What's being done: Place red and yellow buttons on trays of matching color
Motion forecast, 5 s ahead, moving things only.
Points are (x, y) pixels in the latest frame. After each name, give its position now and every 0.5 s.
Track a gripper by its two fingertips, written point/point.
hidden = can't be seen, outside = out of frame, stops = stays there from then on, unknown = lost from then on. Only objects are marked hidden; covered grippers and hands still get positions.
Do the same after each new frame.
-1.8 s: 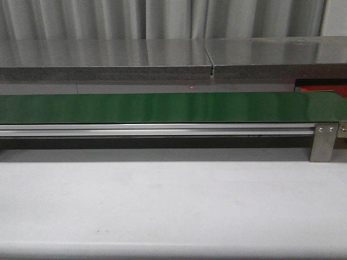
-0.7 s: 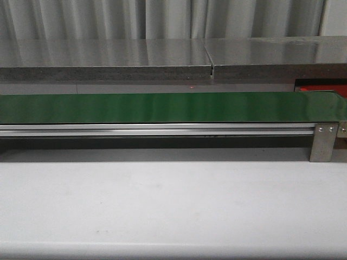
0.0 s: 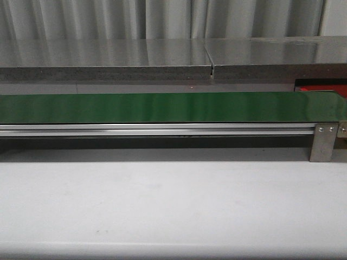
red mushroom push button: hidden hidden hidden hidden hidden hidden hidden hidden hidden (0, 105) (3, 95)

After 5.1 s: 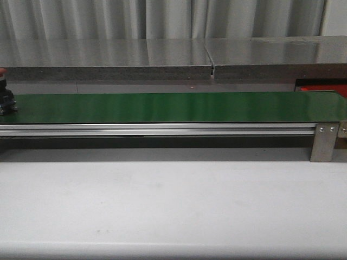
red mushroom push button: (3, 93) (17, 92) (32, 91) (47, 91) (65, 90) (82, 90) (98, 90) (114, 90) (132, 90) (150, 90) (167, 90)
yellow mushroom push button: hidden hidden hidden hidden hidden hidden hidden hidden hidden (0, 95) (7, 91)

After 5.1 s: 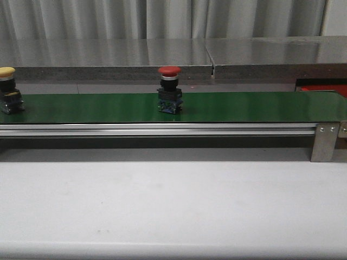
red mushroom push button: (170, 90) (185, 90) (200, 90) (216, 90) (233, 89) (252, 89) (295, 57) hidden hidden hidden hidden
yellow mushroom push button: (9, 90) (22, 90) (36, 90) (52, 90) (68, 90) (86, 89) (103, 89) (120, 89) (136, 89) (151, 89) (168, 89)
robot's right gripper: outside outside outside (327, 34)/outside (265, 57)/(298, 60) (238, 73)/(266, 75) (264, 60)/(280, 61) outside outside outside outside

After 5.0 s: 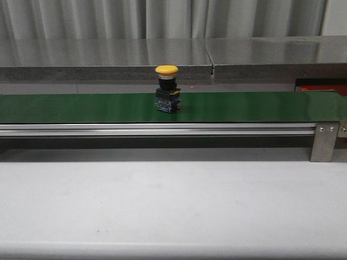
yellow mushroom push button: (168, 89) (182, 89) (200, 89) (216, 89) (256, 79) (332, 56) hidden hidden hidden hidden hidden
robot's right gripper: outside (337, 18)/outside (270, 38)/(299, 39) (214, 73)/(241, 72) (215, 80)/(230, 79) (306, 40)/(324, 41) outside outside outside outside outside

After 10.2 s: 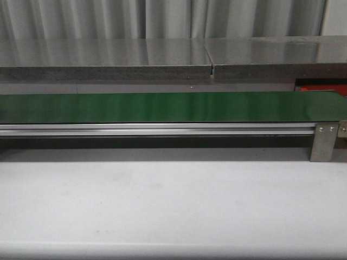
red mushroom push button: hidden hidden (4, 92) (17, 92) (33, 91) (49, 91) (65, 91) (81, 91) (98, 91) (115, 91) (128, 91)

